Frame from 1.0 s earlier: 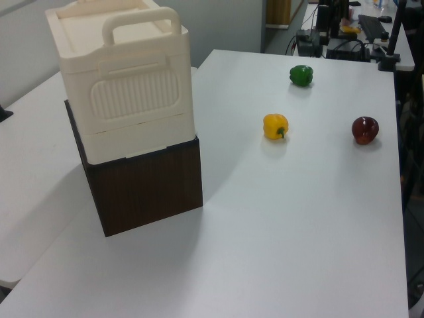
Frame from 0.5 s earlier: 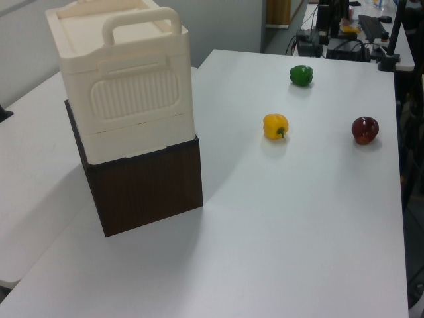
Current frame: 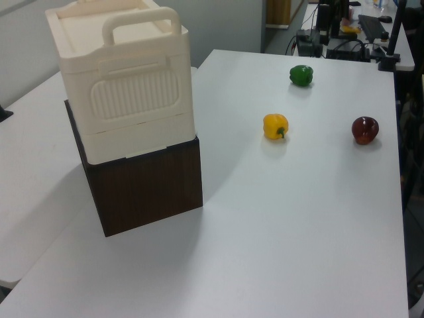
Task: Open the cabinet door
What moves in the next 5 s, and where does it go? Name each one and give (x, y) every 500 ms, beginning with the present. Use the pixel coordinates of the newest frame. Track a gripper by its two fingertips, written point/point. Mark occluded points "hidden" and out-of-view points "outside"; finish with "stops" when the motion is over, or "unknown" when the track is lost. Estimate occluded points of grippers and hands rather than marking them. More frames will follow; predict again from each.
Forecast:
gripper: (336, 36)/(325, 44) (336, 36)/(325, 44) (337, 36)/(326, 44) (336, 36)/(325, 44) (329, 39)/(321, 48) (299, 50)/(294, 58) (269, 51)/(269, 54) (237, 52)/(238, 57) (218, 57)/(220, 64) (203, 69)/(203, 79) (196, 76)/(197, 83)

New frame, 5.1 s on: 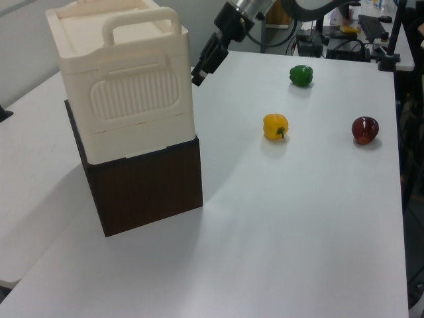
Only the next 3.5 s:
cream cabinet door: hidden hidden hidden (187, 70) (201, 65) (207, 61) (209, 60) (210, 59)
gripper: (195, 76)/(195, 83) (188, 83)/(188, 90) (185, 88)/(185, 91) (188, 88)/(188, 91) (221, 78)/(221, 80) (284, 44)/(282, 48) (306, 37)/(300, 43) (320, 30)/(309, 39)

